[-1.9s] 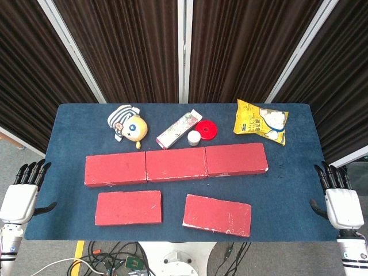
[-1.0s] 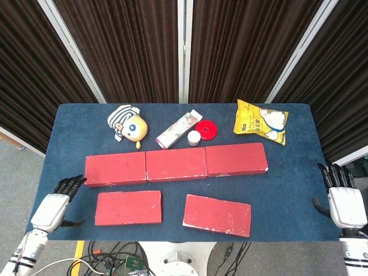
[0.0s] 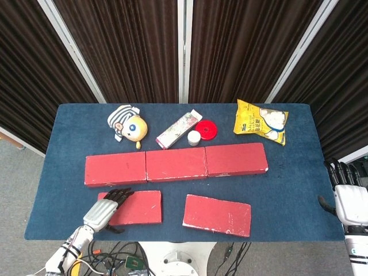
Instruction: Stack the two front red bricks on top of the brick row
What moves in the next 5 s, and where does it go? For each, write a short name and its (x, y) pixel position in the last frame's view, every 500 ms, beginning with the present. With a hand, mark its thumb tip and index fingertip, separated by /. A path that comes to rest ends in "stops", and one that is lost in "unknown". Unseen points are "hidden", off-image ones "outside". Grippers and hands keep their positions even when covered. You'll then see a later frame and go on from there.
red brick: (129, 208) (129, 208) (129, 208) (129, 208) (130, 207) (131, 188) (135, 169) (140, 165) stops
left robot hand: (124, 231)/(134, 192) (123, 228)/(135, 191) (124, 227)/(134, 189) (124, 227)/(134, 190) (124, 226)/(134, 188) (125, 207)/(134, 170) (129, 186)/(138, 150) (135, 181)/(144, 147) stops

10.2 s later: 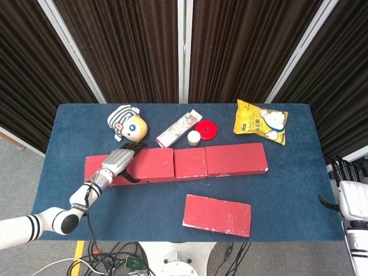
scuffed red brick: (217, 215) (217, 215) (217, 215) (217, 215) (217, 215) (217, 215) (218, 213) (228, 200) (245, 171) (239, 154) (226, 157)
left robot hand: (139, 181)/(147, 144) (113, 172)/(115, 131) (66, 196)/(62, 155) (54, 205)/(48, 164) (51, 205)/(44, 164) (49, 206)/(42, 166) (49, 206)/(41, 166) (50, 206)/(42, 166) (55, 205)/(48, 165) (60, 205)/(53, 165) (58, 203)/(51, 164)
right robot hand: (318, 195)/(330, 159) (304, 203)/(310, 164) (261, 230)/(255, 189) (238, 237)/(228, 197) (230, 237)/(218, 198) (225, 235)/(215, 196) (222, 233)/(215, 193) (232, 220)/(224, 180) (249, 189)/(238, 149) (246, 170)/(231, 133) (234, 172)/(219, 137)

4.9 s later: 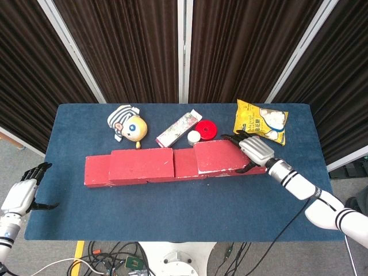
scuffed red brick: (228, 156) (219, 159) (213, 160) (210, 158) (207, 160) stops
left robot hand: (59, 204)/(52, 164) (56, 202)/(48, 163) stops
right robot hand: (236, 171)/(221, 136) (227, 174)/(212, 140) (221, 174)/(207, 141) (217, 173)/(203, 139) (214, 175)/(200, 141) (212, 175)/(198, 141) (210, 175)/(197, 141) (210, 175)/(196, 141) (210, 175)/(196, 142) (214, 177)/(197, 144) (218, 170)/(204, 134)

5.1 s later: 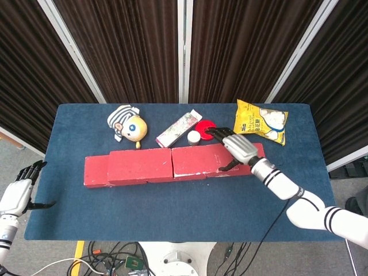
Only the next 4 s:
left robot hand: (56, 202)/(47, 162) (57, 201)/(49, 162) (57, 202)/(48, 162) (56, 202)/(47, 163) (55, 203)/(46, 163) (55, 203)/(46, 164) (54, 202)/(44, 163) (52, 201)/(41, 161) (48, 204)/(37, 163)
right robot hand: (219, 169)/(205, 132) (240, 158)/(232, 121) (243, 158)/(236, 124) (239, 160)/(231, 127) (237, 160)/(228, 127) (236, 160)/(228, 127) (239, 159)/(231, 124) (255, 169)/(248, 132) (284, 198)/(278, 160)

